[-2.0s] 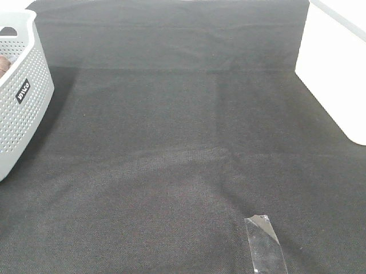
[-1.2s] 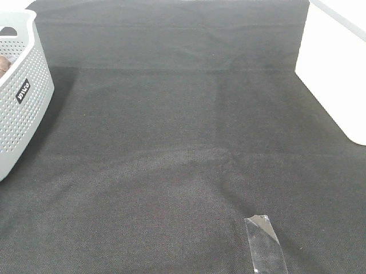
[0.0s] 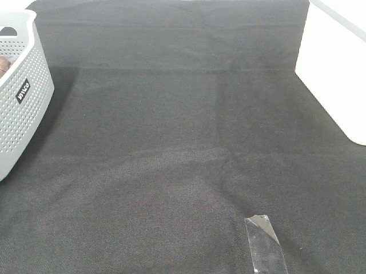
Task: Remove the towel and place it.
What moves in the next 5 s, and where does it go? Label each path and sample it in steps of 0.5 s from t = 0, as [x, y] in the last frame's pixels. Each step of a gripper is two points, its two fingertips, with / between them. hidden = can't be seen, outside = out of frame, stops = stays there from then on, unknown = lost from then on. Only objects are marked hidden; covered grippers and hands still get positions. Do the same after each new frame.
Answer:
brown towel: [3, 65] [3, 65] [3, 65] [3, 65] [3, 64] [3, 64] [6, 58] [22, 33] [40, 39] [55, 54] [61, 58]

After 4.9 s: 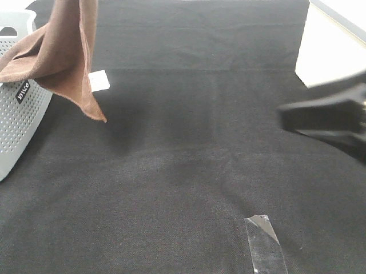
brown towel: [61, 58] [63, 58] [66, 58] [65, 58] [65, 58] [65, 58] [65, 58] [65, 57] [65, 45] [84, 45] [92, 37]
right gripper: [281, 122]/[280, 113] [192, 131]/[199, 113] [102, 139]/[118, 112] [81, 144]/[95, 119] [82, 112]/[96, 93] [77, 115]/[91, 98] [70, 111]/[87, 93] [68, 107]/[78, 103] [82, 76]/[88, 76] [141, 67]/[144, 67] outside

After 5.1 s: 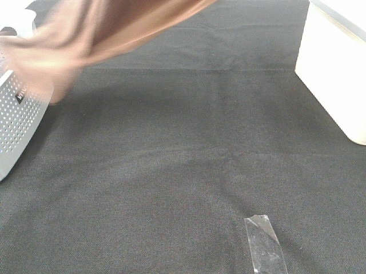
brown towel: [91, 35] [193, 51] [185, 49] [180, 45] [184, 42] [174, 36] [186, 39] [182, 39] [173, 42] [181, 44] [193, 45]

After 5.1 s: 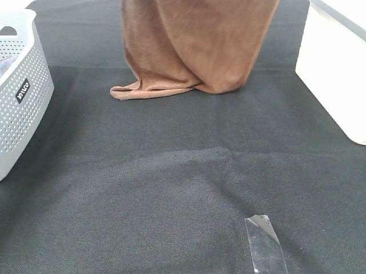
brown towel: [196, 45] [191, 45] [197, 45] [197, 66] [197, 88] [165, 172] [193, 205] [179, 200] [185, 198] stops

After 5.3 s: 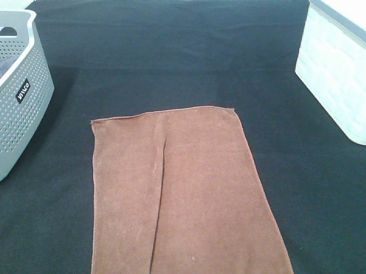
left gripper: outside [11, 191]/[9, 168] outside outside outside outside outside [77, 65]/[107, 58] [84, 98]/[111, 93] [82, 116]/[109, 112] [81, 132]/[107, 127]
right gripper: outside outside [331, 94]/[360, 91] outside outside outside outside [231, 50]/[256, 56] [226, 77]/[250, 82] [225, 94]/[249, 99] [224, 109]/[248, 113]

